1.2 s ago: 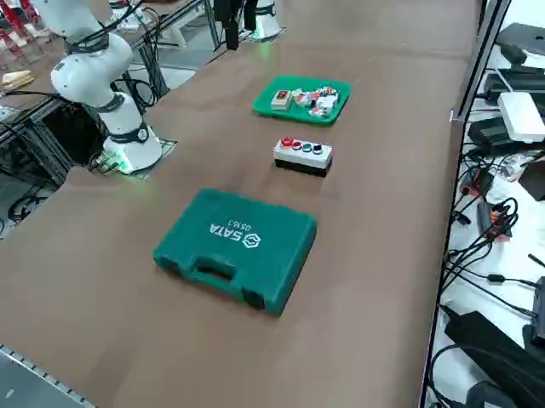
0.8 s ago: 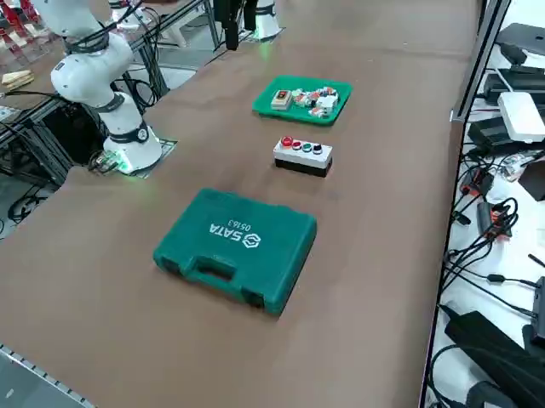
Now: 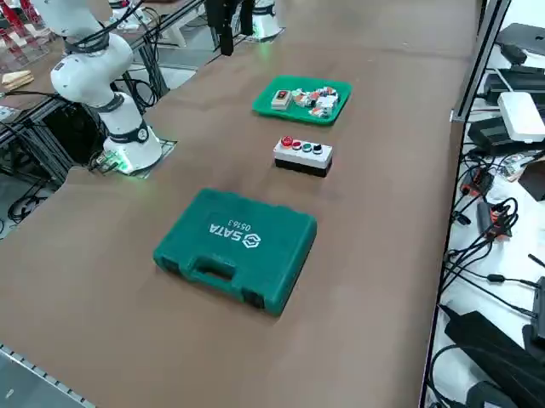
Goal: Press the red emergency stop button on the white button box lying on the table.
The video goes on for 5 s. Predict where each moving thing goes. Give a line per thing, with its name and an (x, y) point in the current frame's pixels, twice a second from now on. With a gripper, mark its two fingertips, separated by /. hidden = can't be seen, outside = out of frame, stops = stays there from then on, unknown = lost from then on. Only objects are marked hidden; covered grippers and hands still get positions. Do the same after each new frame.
gripper: (227, 55)/(248, 36) (232, 55)/(251, 37) (240, 59)/(243, 56) (241, 63)/(241, 63) (261, 94)/(261, 93) (272, 122)/(273, 121) (279, 135)/(280, 134) (283, 140)/(283, 140) stops

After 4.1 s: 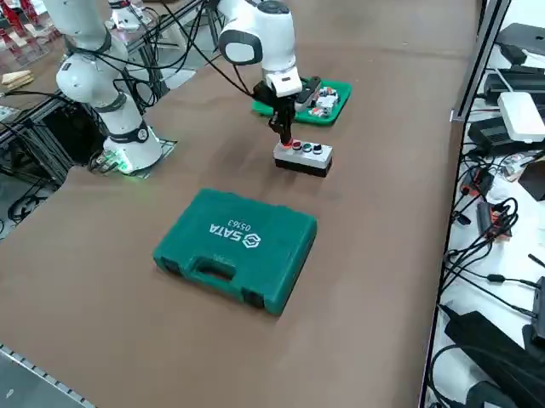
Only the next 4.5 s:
gripper: (286, 140)/(286, 140) (287, 141)/(287, 141) (287, 142)/(287, 141) (287, 142)/(287, 142) (283, 136)/(283, 136) (290, 91)/(295, 86) (269, 76)/(289, 59) (256, 49)/(277, 31) (257, 49)/(276, 29) (249, 50)/(268, 30)

